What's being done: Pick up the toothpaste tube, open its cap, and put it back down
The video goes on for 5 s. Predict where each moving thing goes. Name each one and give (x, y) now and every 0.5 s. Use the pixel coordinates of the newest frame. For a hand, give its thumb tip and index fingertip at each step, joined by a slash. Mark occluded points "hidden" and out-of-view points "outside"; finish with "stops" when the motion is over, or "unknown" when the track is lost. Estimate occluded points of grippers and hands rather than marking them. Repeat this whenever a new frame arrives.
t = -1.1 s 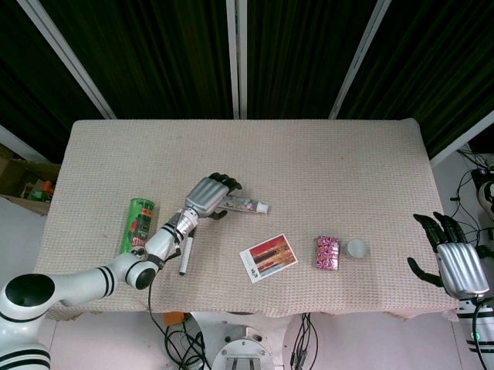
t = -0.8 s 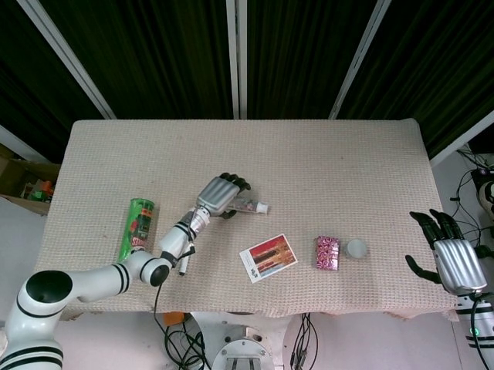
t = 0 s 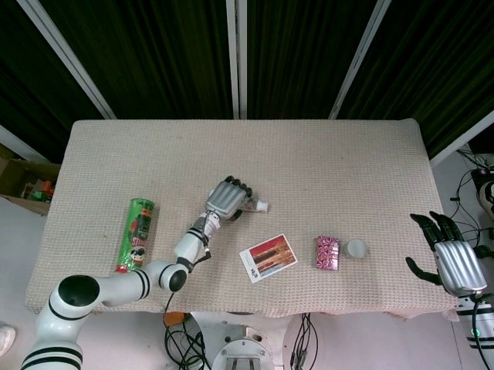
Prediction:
toothpaste tube with white cap: (239, 202) (235, 199) (231, 197) (234, 212) (245, 229) (252, 239) (254, 243) (253, 244) (253, 242) (254, 240) (254, 236)
left robot hand: (241, 211)/(250, 196) (238, 207)/(245, 193) (235, 203)/(240, 190) (239, 217)/(245, 203) (251, 234)/(258, 219) (259, 243)/(266, 228) (261, 248)/(269, 232) (262, 249)/(269, 232) (263, 247)/(268, 229) (265, 244)/(268, 226) (265, 241)/(267, 223)
right robot hand: (407, 257)/(410, 215) (404, 260)/(408, 217) (398, 256)/(399, 213) (354, 244)/(344, 214) (314, 242)/(300, 223) (299, 244)/(285, 227) (295, 246)/(282, 230) (293, 245)/(283, 229) (292, 241)/(283, 226) (291, 236)/(284, 221) (291, 233)/(286, 218)

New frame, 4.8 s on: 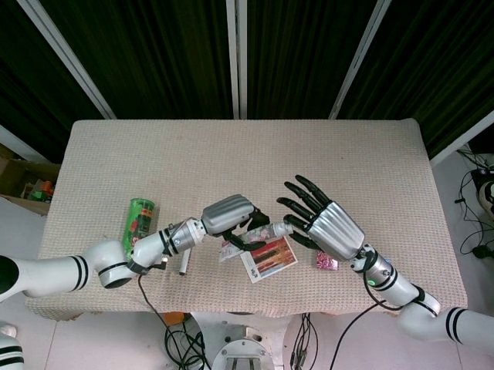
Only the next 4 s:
toothpaste tube with white cap: (255, 238) (253, 234) (252, 230) (249, 224) (239, 217) (230, 207) (237, 204) stops
left robot hand: (266, 243)/(268, 224) (264, 239)/(266, 220) (262, 234)/(264, 216) (261, 227)/(262, 210) (249, 220)/(250, 202) (239, 210)/(242, 193) (239, 203)/(248, 179) (179, 191)/(184, 157) (80, 217)/(78, 180)
right robot hand: (290, 234)/(284, 219) (291, 233)/(288, 217) (299, 231)/(297, 219) (298, 234)/(296, 223) (330, 224)/(329, 214) (352, 224)/(353, 214) (362, 224)/(360, 212) (385, 230)/(381, 202) (398, 239)/(398, 198)

